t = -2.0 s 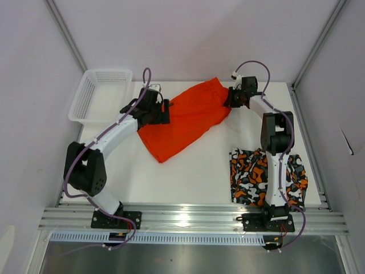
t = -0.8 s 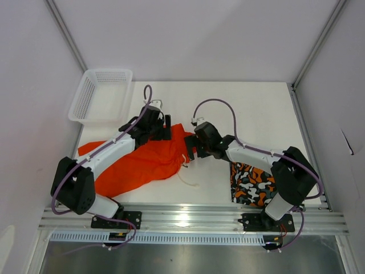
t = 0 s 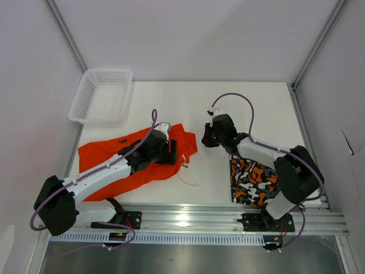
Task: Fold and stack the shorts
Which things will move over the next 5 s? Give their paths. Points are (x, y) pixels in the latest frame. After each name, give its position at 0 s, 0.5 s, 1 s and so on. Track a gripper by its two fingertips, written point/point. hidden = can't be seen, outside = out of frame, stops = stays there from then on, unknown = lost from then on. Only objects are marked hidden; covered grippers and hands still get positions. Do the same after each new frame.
robot's left gripper: (163, 155)/(176, 157) (162, 165)/(170, 167) (167, 165)/(174, 166) (172, 162)/(178, 163) (174, 162)/(180, 163) (167, 144)/(176, 145) (165, 124)/(179, 128) (167, 121)/(177, 127) (174, 127)/(181, 132) stops
robot's right gripper: (202, 141)/(203, 141) (195, 149)/(196, 149) (190, 154)/(190, 154) (188, 157)/(188, 157) (187, 159)/(189, 159) (195, 151)/(201, 151) (190, 142)/(198, 142) (188, 137)/(195, 137) (188, 138)/(190, 138) (187, 139)/(187, 139) (187, 139)/(187, 139)

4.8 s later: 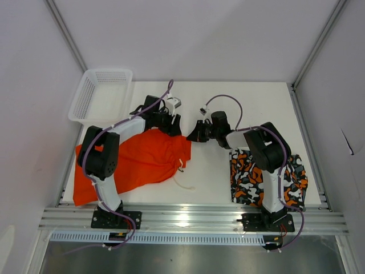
robot's left gripper: (173, 128)/(181, 133) (177, 133)/(177, 133) (182, 139)/(182, 139) (183, 136)/(183, 136) (180, 133)/(183, 135) (175, 122)/(188, 127) (163, 127)/(179, 129) (155, 138)/(172, 138) (154, 139)/(171, 140) (154, 139)/(171, 139) (159, 138)/(174, 139)
robot's right gripper: (187, 139)/(187, 139) (187, 139)/(187, 139) (187, 138)/(187, 138) (185, 137)/(187, 137) (188, 133)/(198, 135) (175, 149)/(190, 147) (175, 159)/(193, 153) (178, 164)/(195, 158) (176, 165)/(192, 158) (179, 164)/(188, 160) (177, 166)/(193, 161)

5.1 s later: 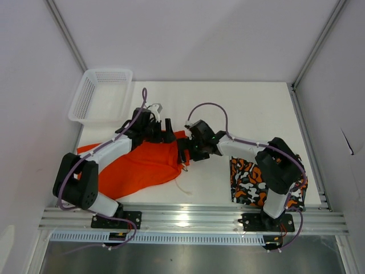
orange shorts: (130, 166) (130, 166) (130, 166) (131, 165) (131, 165) (131, 165) (131, 165) (132, 164) (133, 162) (137, 159) (143, 154)
robot's left gripper: (160, 138)/(176, 139) (167, 132)/(181, 132) (168, 135)/(182, 135) (169, 135)/(182, 135) (169, 135)/(182, 135) (169, 135)/(183, 136) (169, 136)/(182, 137) (170, 135)/(182, 136) (171, 134)/(184, 136) (179, 133)/(190, 135) (183, 133)/(194, 135)
robot's right gripper: (178, 163)/(194, 160) (182, 161)/(194, 166) (178, 151)/(188, 161) (185, 156)/(188, 158) (180, 153)/(189, 160) (182, 156)/(193, 166) (176, 153)/(183, 164) (181, 160)/(182, 161) (175, 149)/(183, 157) (178, 153)/(183, 156) (182, 146)/(193, 153)

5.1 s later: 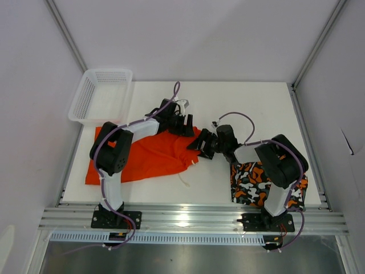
orange shorts: (143, 154) (143, 154) (143, 155) (144, 155) (146, 156) (144, 156) (143, 156) (143, 156) (143, 156) (144, 158) (155, 166)
robot's left gripper: (182, 133)/(194, 135) (184, 129)/(197, 131) (176, 135)/(191, 140) (179, 158)/(193, 171) (186, 158)/(199, 171) (194, 161)/(194, 161) (190, 162)/(190, 162) (189, 160)/(189, 160) (188, 162)/(188, 162) (189, 163)/(195, 168) (176, 148)/(185, 152)
robot's right gripper: (188, 148)/(196, 153) (195, 154)/(196, 155) (194, 154)/(195, 155) (198, 153)/(199, 153) (199, 157)/(200, 157) (198, 156)/(199, 157) (192, 151)/(203, 160) (190, 149)/(199, 159) (192, 150)/(194, 153) (195, 152)/(195, 152) (206, 154)/(206, 154)

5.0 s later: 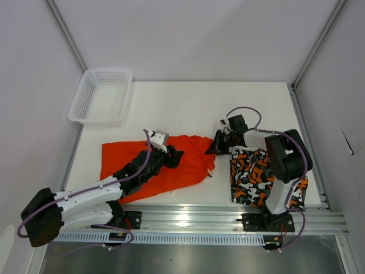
orange shorts: (155, 167) (167, 167) (172, 162) (173, 154) (173, 152) (177, 151) (178, 151) (186, 147) (196, 146) (191, 150) (187, 154)
robot's left gripper: (175, 147)/(183, 151) (167, 156)/(169, 156) (176, 151)/(176, 151) (189, 150)/(189, 150) (183, 148)/(190, 148) (148, 147)/(161, 143) (134, 161)/(147, 153) (143, 159)/(152, 155) (157, 159)/(164, 156) (155, 162)/(161, 159) (156, 162)/(161, 160)
robot's right gripper: (207, 154)/(207, 154) (219, 149)/(219, 149) (218, 142)/(218, 142) (200, 129)/(200, 129) (202, 124)/(202, 124) (207, 124)/(207, 124) (208, 124)/(208, 124) (218, 117)/(218, 117) (218, 120)/(218, 120) (194, 129)/(194, 129) (183, 135)/(183, 135)

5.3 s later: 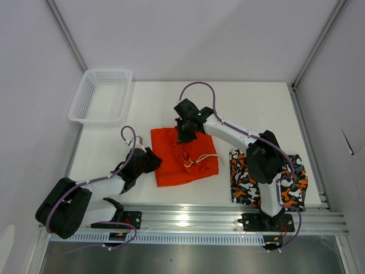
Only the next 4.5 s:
robot's left gripper: (155, 162)/(161, 160) (156, 162)/(161, 160) (157, 163)/(162, 161) (151, 159)/(157, 157) (152, 159)/(158, 157) (155, 152)/(159, 150) (153, 149)/(157, 148) (151, 149)/(156, 147) (150, 146)/(155, 144) (158, 140)/(161, 139)
robot's right gripper: (180, 143)/(180, 143) (174, 148)/(176, 148) (172, 147)/(177, 147) (165, 146)/(173, 147) (166, 141)/(170, 142) (181, 136)/(181, 136) (181, 137)/(181, 137) (162, 143)/(162, 143) (167, 146)/(167, 146) (165, 156)/(165, 156)

